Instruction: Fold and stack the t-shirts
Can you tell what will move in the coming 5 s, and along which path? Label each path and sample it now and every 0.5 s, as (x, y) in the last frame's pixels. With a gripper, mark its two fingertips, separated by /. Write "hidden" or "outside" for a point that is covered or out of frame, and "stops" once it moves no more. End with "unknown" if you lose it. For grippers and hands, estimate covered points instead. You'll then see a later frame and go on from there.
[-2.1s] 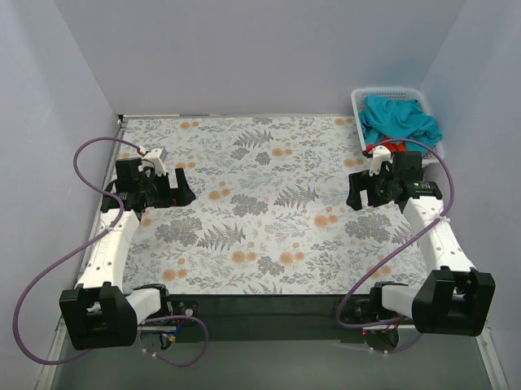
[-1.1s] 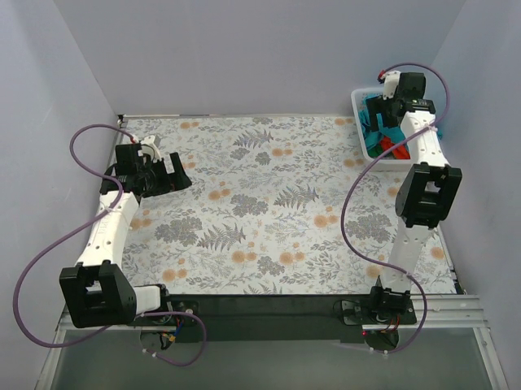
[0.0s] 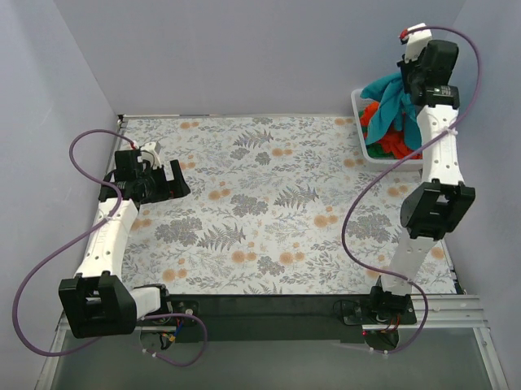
teal t-shirt: (396, 107) (350, 85) (262, 192) (260, 191) (260, 189) (262, 188) (266, 196) (269, 202) (266, 206) (253, 225) (253, 225)
robot's left gripper: (163, 195)/(190, 190) (166, 181)/(192, 177) (173, 180)/(197, 180) (218, 224)/(229, 236) (226, 239)/(231, 248) (194, 220)/(195, 222) (173, 166)/(189, 171) (194, 197)/(206, 198) (202, 203)/(206, 202) (183, 181)/(195, 182) (187, 160)/(202, 160)
robot's right gripper: (411, 76)/(411, 76) (374, 46)/(374, 46) (296, 175)/(311, 157) (311, 197)/(320, 191) (305, 189)/(314, 185) (322, 199)/(322, 199) (296, 234)/(301, 224) (298, 193)/(301, 191) (306, 201)/(306, 201) (309, 215)/(312, 213) (332, 191)/(339, 187)

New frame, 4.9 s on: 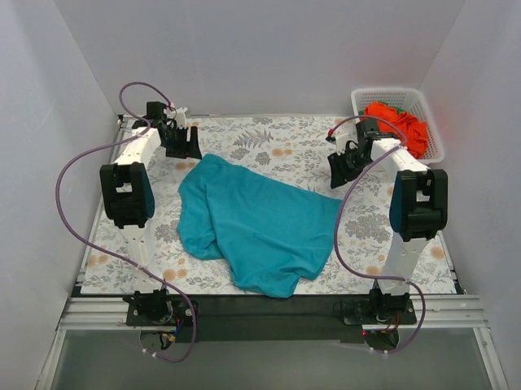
teal t-shirt: (253, 225) (253, 225) (253, 225) (254, 224) (259, 222) (269, 234) (267, 235) (267, 236) (267, 231) (267, 178) (268, 125)
robot's left gripper: (187, 158)/(202, 158) (188, 160)/(204, 160) (198, 159)/(213, 158) (210, 157)/(216, 156) (212, 161)/(213, 161) (197, 227)/(200, 237) (202, 200)/(208, 203) (207, 203)/(215, 207) (212, 206)/(213, 207) (191, 149)/(193, 149) (142, 67)/(144, 68)
robot's right gripper: (332, 187)/(339, 183) (336, 201)/(343, 197) (334, 204)/(341, 200) (337, 206)/(337, 206) (341, 191)/(341, 191) (343, 219)/(343, 219) (342, 223)/(342, 223) (342, 219)/(342, 219) (343, 218)/(343, 218) (349, 174)/(349, 174) (391, 75)/(391, 75)

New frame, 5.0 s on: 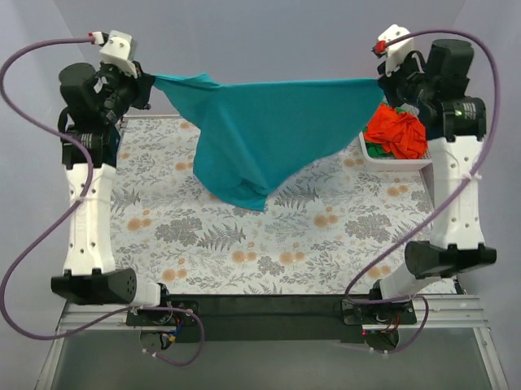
teal t-shirt: (267, 128) (278, 116) (280, 187) (270, 242) (266, 221) (264, 208) (268, 211) (269, 217) (267, 222) stops
robot's left gripper: (150, 76)/(153, 76) (67, 67)/(71, 68) (100, 108)/(104, 109) (168, 171)/(170, 172) (178, 159)/(180, 159) (179, 159)/(180, 159) (185, 169)/(187, 169) (187, 186)/(188, 186) (189, 201)/(195, 202) (183, 193)/(196, 193) (193, 195)/(200, 195)
robot's right gripper: (381, 82)/(381, 82) (467, 57)/(467, 57) (430, 60)/(430, 60) (341, 155)/(341, 155) (330, 139)/(330, 139) (330, 140)/(330, 140) (335, 138)/(335, 138) (337, 142)/(337, 142) (338, 162)/(339, 160) (337, 164)/(345, 150) (332, 174)/(335, 169)

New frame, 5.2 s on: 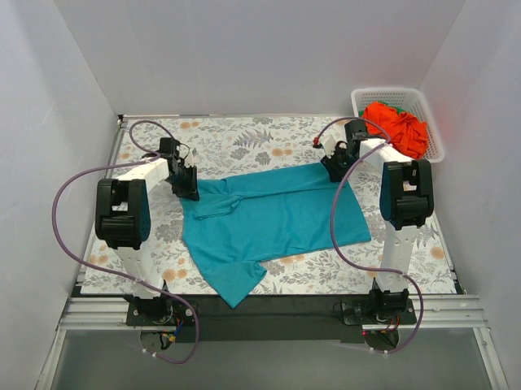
teal t-shirt: (266, 223) (259, 220) (253, 218) (253, 218) (253, 218) (253, 217) (253, 217) (253, 217) (252, 210) (250, 194) (250, 194)
robot's left gripper: (195, 199)/(199, 199) (187, 188)/(189, 188) (176, 160)/(182, 159) (173, 173)/(178, 172) (173, 176)/(178, 175) (169, 178)/(171, 178) (165, 178)/(170, 177) (176, 180)/(179, 180) (184, 192)/(186, 191) (176, 169)/(188, 167) (181, 201)/(191, 207)
robot's right gripper: (332, 181)/(336, 176) (328, 182)/(332, 178) (327, 168)/(331, 164) (325, 169)/(332, 163) (326, 170)/(332, 164) (327, 169)/(333, 163) (325, 169)/(333, 162) (327, 165)/(331, 161) (328, 177)/(331, 175) (323, 164)/(337, 152) (324, 211)/(330, 198)

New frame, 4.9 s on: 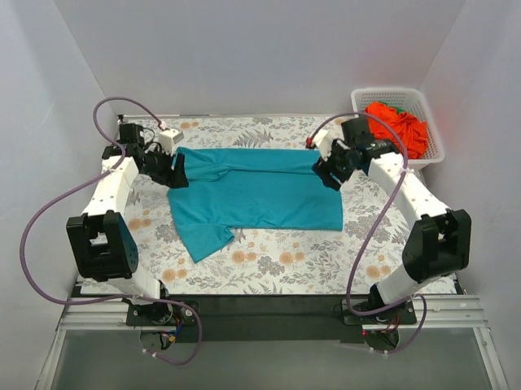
teal t-shirt: (250, 194) (250, 194) (250, 194) (250, 194) (250, 194) (250, 195) (251, 193) (253, 189) (253, 186) stops
robot's left gripper: (177, 180)/(189, 185) (181, 205)/(191, 212) (182, 212)/(190, 219) (187, 230)/(192, 239) (186, 232)/(188, 236) (182, 238)/(182, 240) (185, 213)/(186, 214) (188, 196)/(189, 197) (189, 190)/(190, 191) stops
robot's right gripper: (325, 185)/(335, 170) (333, 230)/(337, 221) (336, 232)/(338, 227) (338, 227)/(338, 227) (338, 227)/(338, 227) (342, 225)/(342, 225) (343, 210)/(343, 210) (342, 198)/(342, 198) (341, 196)/(341, 196) (340, 193)/(340, 193) (339, 190)/(339, 190)

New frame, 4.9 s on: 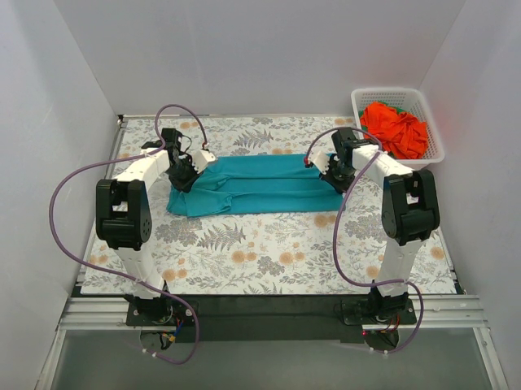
robot's left gripper: (189, 191)/(189, 192) (189, 189)/(189, 190) (188, 188)/(189, 189) (189, 188)/(190, 190) (190, 186)/(191, 187) (174, 178)/(183, 185) (166, 198)/(178, 200) (171, 202)/(183, 202) (176, 207)/(181, 206) stops
robot's right gripper: (339, 192)/(339, 192) (339, 187)/(339, 187) (339, 186)/(339, 186) (339, 186)/(339, 186) (340, 186)/(340, 186) (344, 189)/(352, 180) (341, 198)/(350, 194) (340, 202)/(350, 200) (343, 205)/(345, 204) stops

